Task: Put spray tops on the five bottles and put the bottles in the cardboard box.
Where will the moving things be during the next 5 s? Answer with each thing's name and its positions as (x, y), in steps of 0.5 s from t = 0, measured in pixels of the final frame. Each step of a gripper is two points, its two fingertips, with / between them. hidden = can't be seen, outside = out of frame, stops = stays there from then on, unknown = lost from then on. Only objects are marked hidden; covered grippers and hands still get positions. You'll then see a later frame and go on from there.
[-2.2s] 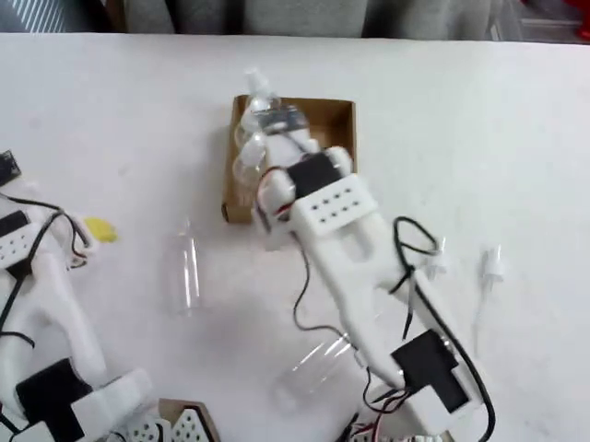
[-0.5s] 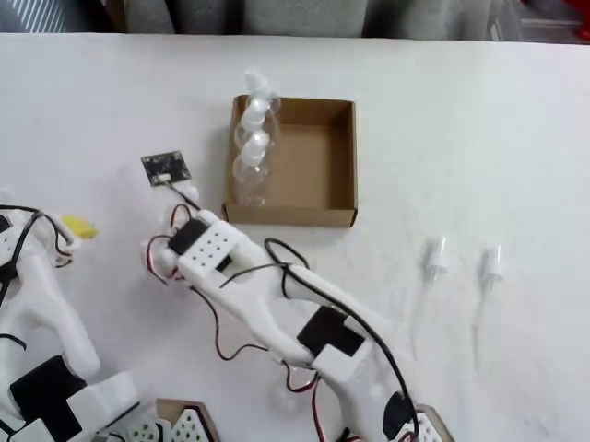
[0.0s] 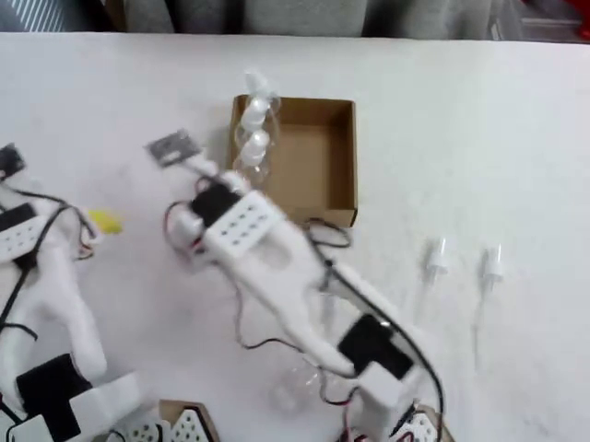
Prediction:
left gripper: (90, 226)/(122, 226) (242, 230)/(278, 240) (373, 251)/(400, 273) (438, 241)/(464, 262) (440, 247)/(465, 266) (456, 258)/(478, 275) (424, 237)/(444, 253) (386, 221)/(405, 236) (317, 222)/(339, 236) (214, 237)/(242, 246) (137, 252)/(167, 252)
right gripper: (192, 255)/(218, 240) (441, 250)/(472, 255) (570, 299)/(588, 322) outside outside outside outside (485, 260)/(513, 271) (482, 260)/(504, 270) (448, 251)/(466, 256) (358, 251)/(376, 248)

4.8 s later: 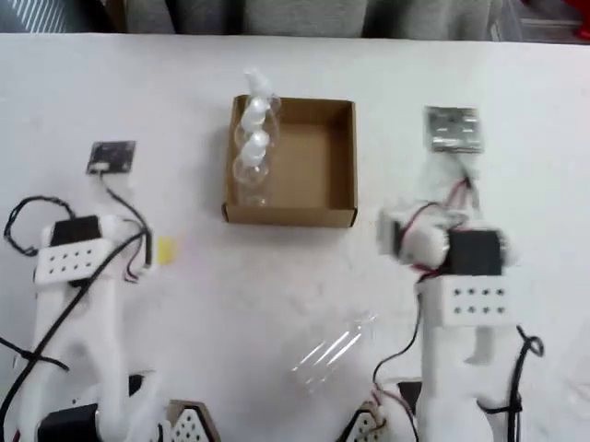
left gripper: (144, 250)/(174, 252) (126, 255)/(156, 252) (114, 258)/(144, 251) (179, 250)/(207, 254) (210, 265)/(247, 272) (242, 279)/(286, 289) (242, 280)/(275, 289) (240, 281)/(265, 290) (235, 281)/(265, 292) (234, 275)/(284, 277) (234, 276)/(279, 279)
right gripper: (398, 238)/(417, 238) (299, 271)/(315, 264) (230, 293)/(252, 279) (325, 238)/(353, 229) (379, 250)/(407, 249) (432, 262)/(460, 269) (483, 274)/(509, 286) (528, 287)/(551, 303) (547, 300)/(567, 320) stops

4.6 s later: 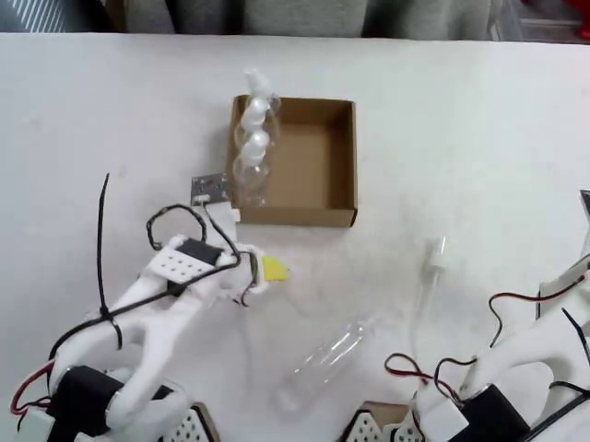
white spray top with tube: (242, 296) (240, 296) (238, 296) (236, 296) (234, 295) stops
left gripper: (234, 274)/(288, 274) (234, 276)/(277, 280) (233, 277)/(266, 286) (232, 278)/(260, 286) (231, 278)/(253, 285) stops
right gripper: (546, 302)/(566, 321) (546, 302)/(566, 321) (546, 302)/(566, 321) outside outside outside outside outside outside (529, 262)/(559, 284) (434, 237)/(469, 243)

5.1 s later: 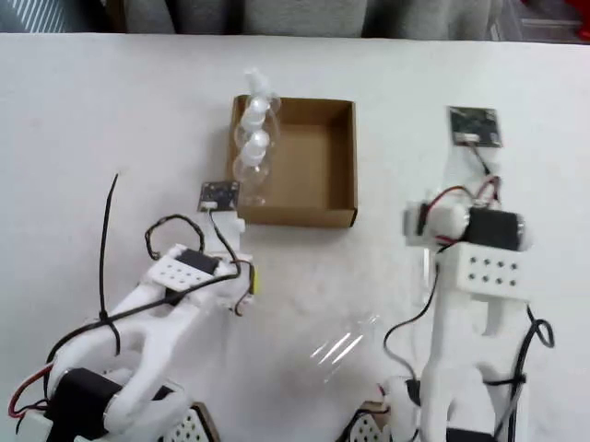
clear plastic bottle: (431, 258) (382, 202) (344, 197) (292, 238) (285, 242) (285, 243) stops
white spray top with tube: (230, 295) hidden (196, 241) (147, 180) (116, 53) (214, 29) (236, 89) (254, 137) (258, 145) (263, 171) (253, 206)
left gripper: (229, 278)/(249, 285) (224, 280)/(244, 286) (203, 254)/(225, 257) (136, 173)/(165, 164) (94, 49)/(152, 32) (188, 18)/(245, 10) (210, 71)/(264, 67) (228, 113)/(279, 114) (232, 123)/(282, 124) (244, 154)/(287, 157) (234, 195)/(275, 197)
right gripper: (415, 232)/(451, 235) (358, 183)/(397, 179) (313, 180)/(353, 167) (259, 229)/(292, 208) (252, 237)/(285, 215) (252, 238)/(285, 216) stops

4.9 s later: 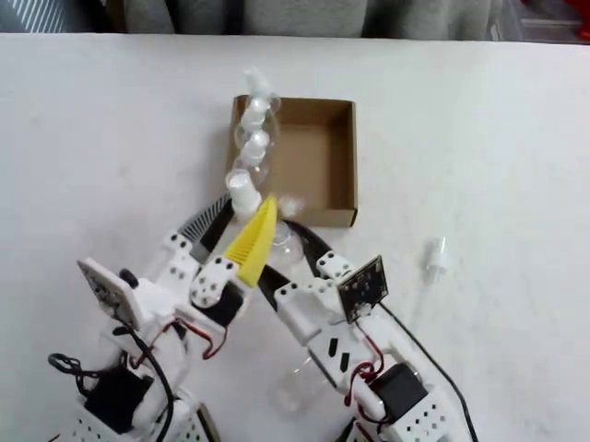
clear plastic bottle: (284, 247) (284, 248) (284, 250) (284, 251) (285, 251) (288, 249) (292, 247) (293, 246) (301, 239) (334, 209) (352, 183)
white spray top with tube: (251, 205) (261, 211) (272, 216) (278, 221) (279, 222) (284, 220) (288, 218) (289, 217) (298, 212) (344, 191) (363, 168)
left gripper: (231, 193)/(273, 195) (244, 200)/(284, 204) (256, 207)/(294, 212) (265, 213)/(301, 220) (266, 214)/(306, 225) (268, 213)/(327, 246) (269, 210)/(336, 255) (264, 197)/(298, 215) (229, 204)/(239, 210) (197, 222)/(206, 224) (177, 235)/(185, 236)
right gripper: (251, 241)/(283, 220) (251, 242)/(284, 221) (252, 243)/(284, 221) (253, 243)/(285, 222) (253, 242)/(286, 221) (258, 239)/(291, 219) (261, 236)/(295, 216) (262, 235)/(298, 215) (269, 226)/(309, 210) (306, 193)/(360, 189) (325, 162)/(382, 161)

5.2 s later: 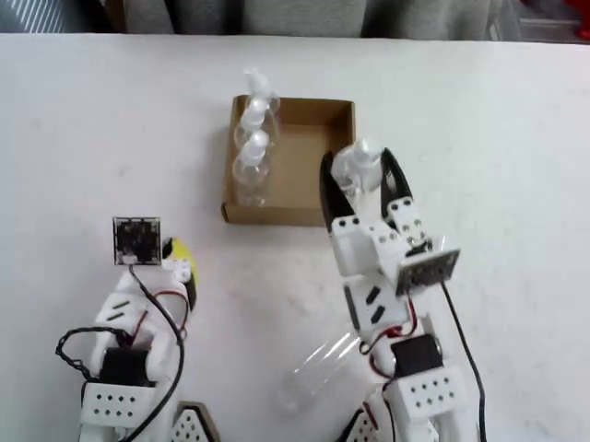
clear plastic bottle: (356, 174) (332, 124) (329, 107) (328, 106) (327, 109) (326, 109) (326, 109) (330, 108) (333, 107) stops
white spray top with tube: (365, 157) (333, 96) (329, 77) (328, 76) (327, 80) (326, 80) (326, 79) (333, 80) (339, 80) stops
left gripper: (171, 239)/(179, 239) (172, 260)/(182, 262) (175, 263)/(185, 265) stops
right gripper: (329, 151)/(385, 148) (304, 99)/(348, 89) (307, 84)/(342, 77) (307, 83)/(340, 77) (308, 86)/(339, 81) (308, 86)/(338, 81) (307, 85)/(338, 79) (311, 86)/(350, 82) (314, 88)/(363, 86) (317, 89)/(375, 89) (318, 82)/(386, 86)

